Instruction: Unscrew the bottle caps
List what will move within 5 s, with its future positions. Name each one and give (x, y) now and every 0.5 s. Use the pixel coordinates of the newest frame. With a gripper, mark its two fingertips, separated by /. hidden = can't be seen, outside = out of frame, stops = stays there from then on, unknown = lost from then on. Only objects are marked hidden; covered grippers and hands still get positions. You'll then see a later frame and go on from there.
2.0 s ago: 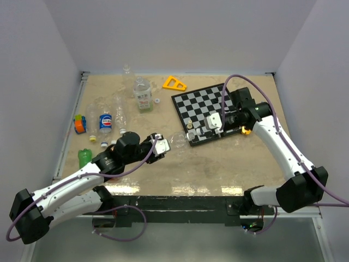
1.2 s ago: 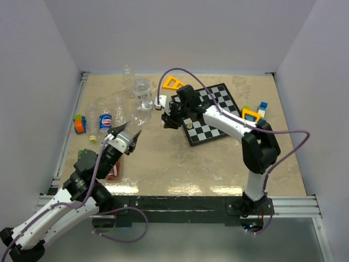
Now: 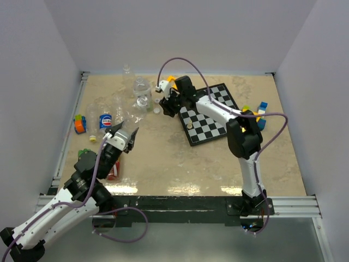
clear plastic bottle: (135, 114) (150, 118) (169, 127) (171, 130) (171, 131) (170, 124) (164, 107) (164, 102) stops
robot's left gripper: (128, 120)/(138, 126) (147, 125)/(155, 133) (165, 133)/(170, 142) (168, 135)/(173, 144) (168, 136)/(173, 146) (167, 136)/(172, 146) (138, 121)/(155, 137) (119, 124)/(140, 134) stops
robot's right gripper: (164, 113)/(168, 105) (181, 138)/(176, 114) (180, 145)/(173, 122) (174, 144)/(167, 122) (171, 147)/(164, 126) (167, 142)/(164, 131) (161, 111)/(162, 101) (158, 103)/(164, 96) (159, 102)/(165, 96) (157, 102)/(165, 93) (157, 103)/(167, 91)

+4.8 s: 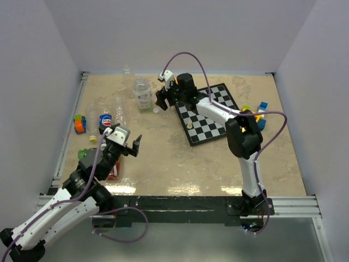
robot's left gripper: (120, 124)/(141, 134) (120, 124)/(141, 134) (118, 123)/(139, 132) (124, 113)/(146, 119) (109, 117)/(127, 115) (112, 113)/(128, 110) (113, 114)/(129, 111) (114, 118)/(129, 116) (110, 112)/(127, 109) (107, 112)/(123, 109) (114, 119)/(128, 116)
robot's right gripper: (156, 103)/(165, 93) (158, 93)/(169, 78) (190, 83)/(204, 67) (212, 98)/(228, 82) (213, 105)/(226, 87) (210, 113)/(220, 95) (209, 118)/(216, 101) (208, 122)/(214, 104) (208, 125)/(213, 107) stops

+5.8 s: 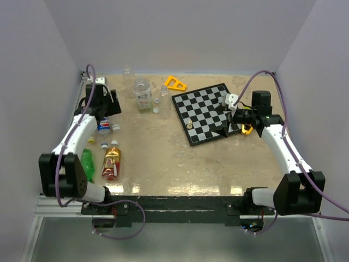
clear plastic bottle: (110, 108) (116, 103) (154, 121) (183, 138) (192, 145) (195, 146) (193, 147) (191, 148) (191, 151) stops
white bottle cap: (116, 128) (120, 129) (146, 147) (165, 161) (173, 164) (177, 162) (174, 162) (170, 162) (171, 161) (172, 158) (171, 154)
robot's left gripper: (106, 111)/(119, 108) (101, 106)/(116, 105) (152, 119)/(162, 127) (181, 143)/(188, 153) (189, 148)/(194, 157) (196, 147)/(202, 154) (195, 151)/(199, 158) (190, 151)/(196, 159) (166, 130)/(179, 144) (150, 139)/(163, 152) (163, 144)/(173, 155)
robot's right gripper: (210, 129)/(214, 110) (211, 128)/(215, 107) (219, 129)/(222, 104) (226, 139)/(227, 116) (217, 148)/(213, 125) (205, 155)/(199, 133) (203, 148)/(199, 133) (199, 146)/(196, 139) (199, 155)/(196, 147) stops

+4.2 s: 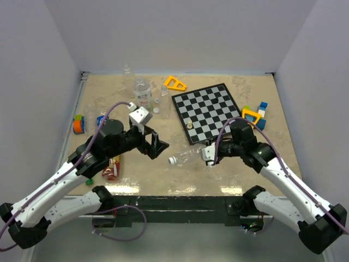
clear plastic bottle: (193, 153) (193, 152) (193, 150) (194, 149) (198, 144) (200, 140) (201, 141) stops
white bottle cap: (172, 160) (172, 156) (171, 152) (171, 150) (177, 145) (181, 140) (181, 143) (182, 145) stops
robot's left gripper: (154, 131)/(169, 144) (155, 141)/(167, 153) (168, 145)/(175, 154) (172, 149)/(175, 153) (177, 143)/(181, 147) (182, 138)/(185, 142) (173, 134)/(184, 145) (159, 129)/(170, 147) (170, 138)/(174, 160) (174, 140)/(177, 160) (178, 143)/(180, 158)
robot's right gripper: (201, 151)/(199, 143) (198, 153)/(197, 144) (197, 154)/(196, 145) (197, 154)/(197, 144) (196, 155)/(193, 135) (192, 149)/(191, 134) (191, 150)/(190, 140) (194, 150)/(193, 140) stops

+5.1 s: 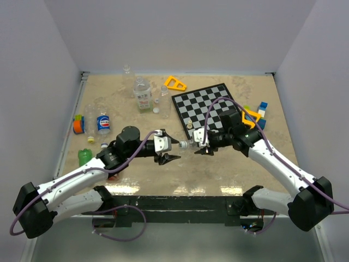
robot's left gripper: (179, 142)/(181, 156) (182, 139)/(184, 151) (184, 144)/(184, 147) (178, 145)/(181, 147) (177, 145)/(180, 145) (177, 145)/(180, 145) (177, 145)/(180, 145) (165, 143)/(178, 145) (159, 133)/(169, 151) (168, 139)/(171, 160) (179, 139)/(180, 155)

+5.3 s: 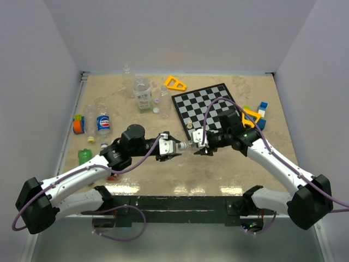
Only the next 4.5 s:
robot's left gripper: (181, 142)/(182, 154) (182, 144)/(183, 151) (179, 144)/(182, 149) (176, 145)/(180, 146) (162, 133)/(174, 142) (162, 133)/(171, 153) (168, 132)/(173, 154) (170, 133)/(174, 156) (171, 135)/(174, 157) (177, 136)/(179, 156)

